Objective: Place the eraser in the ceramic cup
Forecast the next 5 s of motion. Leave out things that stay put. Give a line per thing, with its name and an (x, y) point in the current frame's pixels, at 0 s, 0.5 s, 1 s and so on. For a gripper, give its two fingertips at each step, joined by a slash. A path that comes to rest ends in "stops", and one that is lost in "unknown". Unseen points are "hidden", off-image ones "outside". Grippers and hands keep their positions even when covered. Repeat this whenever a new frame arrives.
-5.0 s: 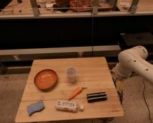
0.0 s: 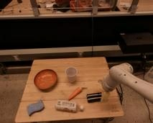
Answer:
robot's right gripper: (102, 99)/(98, 82) (100, 100)/(97, 83) (99, 101)/(95, 84) (98, 102)/(94, 86) (97, 103)/(93, 87) (96, 103)/(92, 87) (96, 104)/(92, 87) (96, 103)/(92, 87) stops

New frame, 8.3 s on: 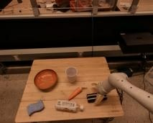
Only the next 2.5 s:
robot's right gripper: (95, 100)/(92, 85) (95, 101)/(91, 85) (97, 101)/(92, 86) (99, 102)/(93, 86) stops

